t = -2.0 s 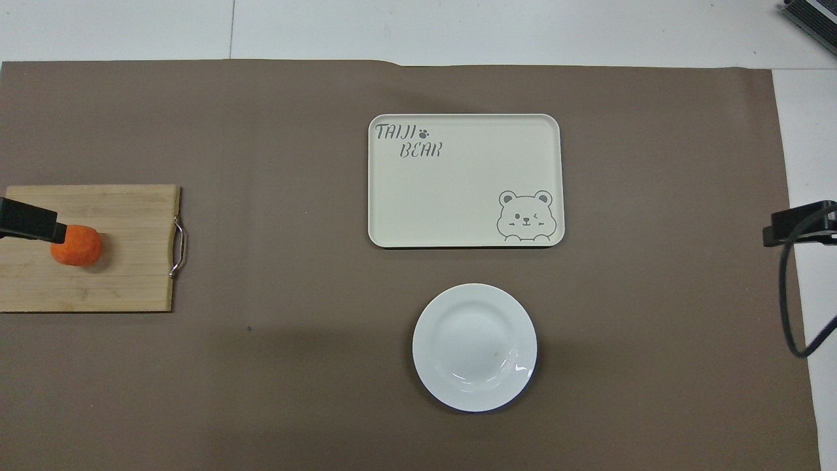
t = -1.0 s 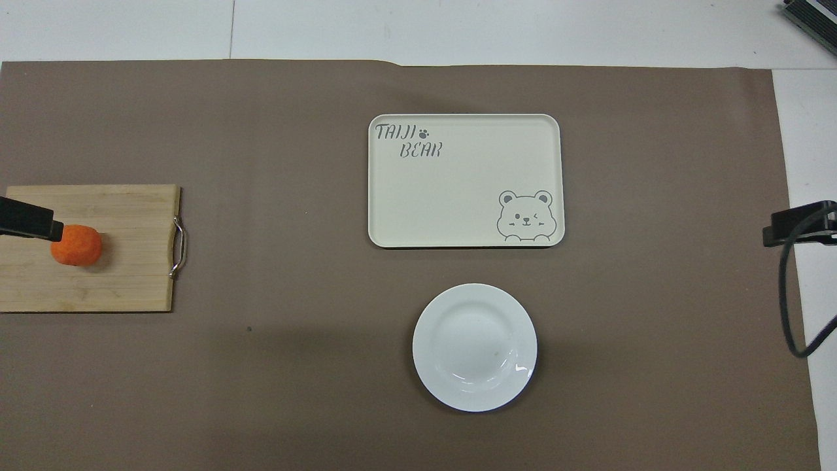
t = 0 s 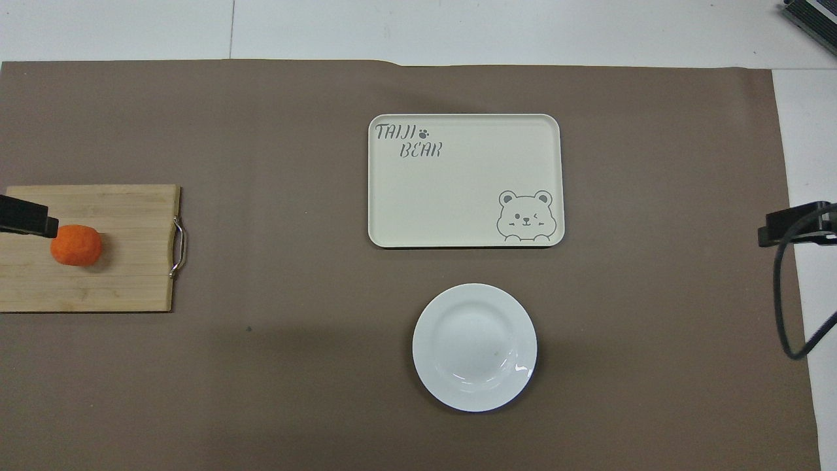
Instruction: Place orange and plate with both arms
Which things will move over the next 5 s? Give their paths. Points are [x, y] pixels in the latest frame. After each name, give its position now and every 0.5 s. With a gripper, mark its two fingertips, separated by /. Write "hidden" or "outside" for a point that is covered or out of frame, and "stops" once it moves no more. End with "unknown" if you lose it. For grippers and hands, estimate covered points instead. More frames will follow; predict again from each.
orange: [76, 245] [76, 245] [76, 245] [76, 245] [76, 245] [76, 245] [76, 245] [74, 246] [67, 237] [157, 229] [256, 235]
robot's left gripper: [45, 226]/outside [45, 229]/outside [42, 231]/outside [5, 229]/outside [17, 235]/outside [32, 238]/outside [64, 235]/[10, 236] [94, 245]/[44, 247] [83, 244]/[43, 246] [158, 228]/[117, 221] [322, 257]/[282, 249]

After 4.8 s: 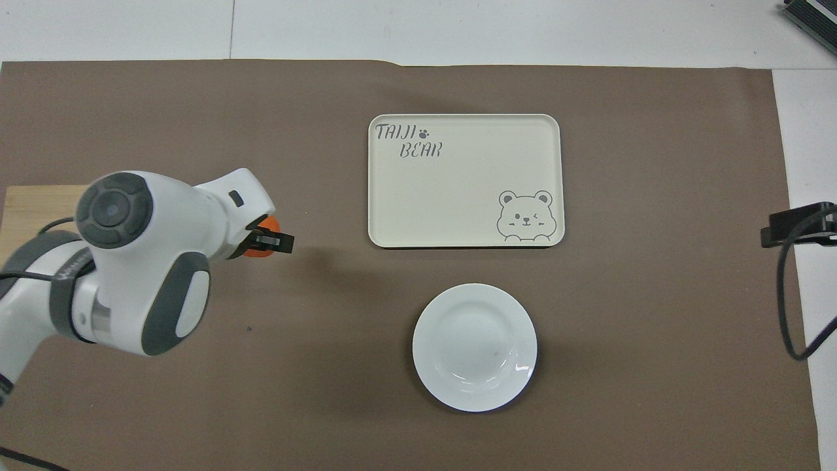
orange: [256, 235] hidden hidden [454, 325] [455, 326] [454, 328] [449, 333] stops
robot's left gripper: [274, 241]/[234, 233] [412, 289]/[373, 280] [462, 326]/[425, 315] [482, 337]/[440, 323] [484, 333]/[437, 319] [431, 312]/[383, 301] [349, 262]/[299, 256] [238, 221]/[184, 213] [139, 203]/[74, 196] [96, 192]/[19, 183] [61, 193]/outside
robot's right gripper: outside/[769, 238] outside/[769, 238] outside/[769, 238] outside/[769, 238] outside/[769, 238] outside/[769, 238] [829, 245]/[754, 238] [773, 234]/[709, 232] [676, 245]/[626, 248] [611, 275]/[574, 278] [574, 300]/[547, 302]

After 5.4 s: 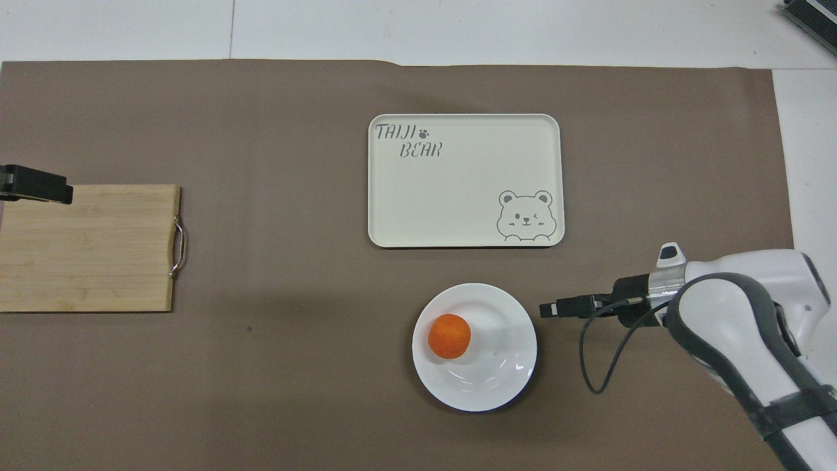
orange: [449, 336] [449, 336] [449, 336] [448, 336] [443, 334] [457, 312] [433, 327] [432, 290] [429, 250] [423, 207] [423, 183]
white round plate: [475, 347] [475, 347] [475, 347] [474, 347] [469, 346] [467, 340] [462, 322] [461, 289] [459, 251] [453, 204] [452, 179]
robot's right gripper: [561, 318]/[536, 317] [547, 334]/[526, 331] [536, 338]/[515, 334] [519, 340]/[502, 337] [511, 339]/[506, 338] [508, 334]/[507, 334] [503, 316]/[502, 316] [507, 283]/[506, 283] [504, 235]/[503, 235] [495, 182]/[494, 181] [493, 164]/[492, 163]

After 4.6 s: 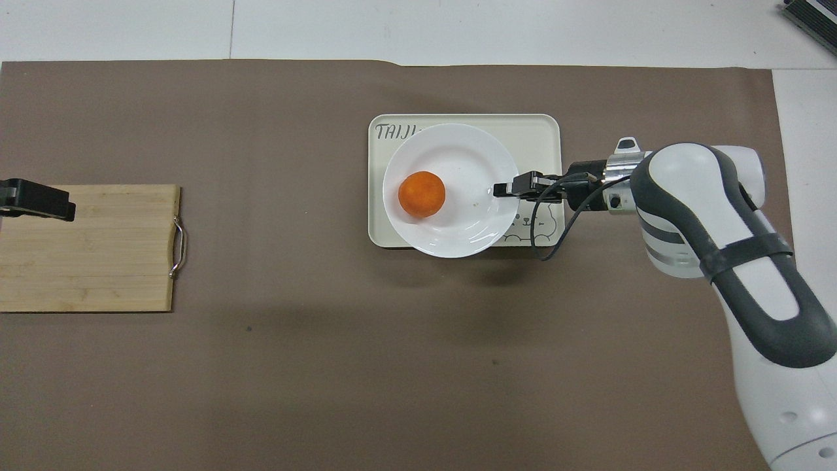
orange: [421, 194] [424, 180] [427, 174] [430, 177] stops
white round plate: [451, 190] [452, 176] [454, 171] [457, 178] stops
robot's left gripper: [63, 211]/outside [63, 211]/outside [63, 211]/outside [71, 210]/outside [85, 211]/[6, 206] [66, 216]/outside stops
robot's right gripper: [493, 173]/[492, 173] [493, 166]/[492, 166] [496, 172]/[495, 172] [499, 179]/[495, 177] [524, 181]/[500, 172] [558, 171]/[524, 168] [625, 175]/[578, 170] [710, 197]/[655, 189] [755, 207]/[694, 201] [807, 237]/[737, 230] [827, 250]/[757, 242]

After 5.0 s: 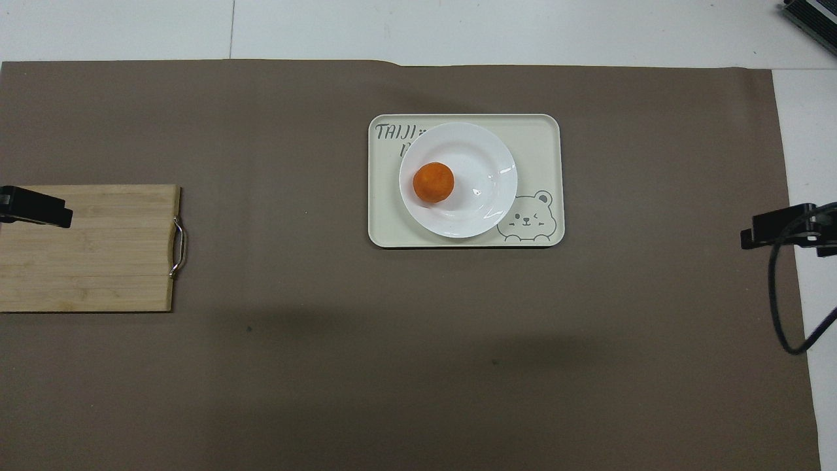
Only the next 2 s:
robot's right gripper: [827, 250]/[757, 241] [825, 250]/[754, 243] outside/[781, 249] stops

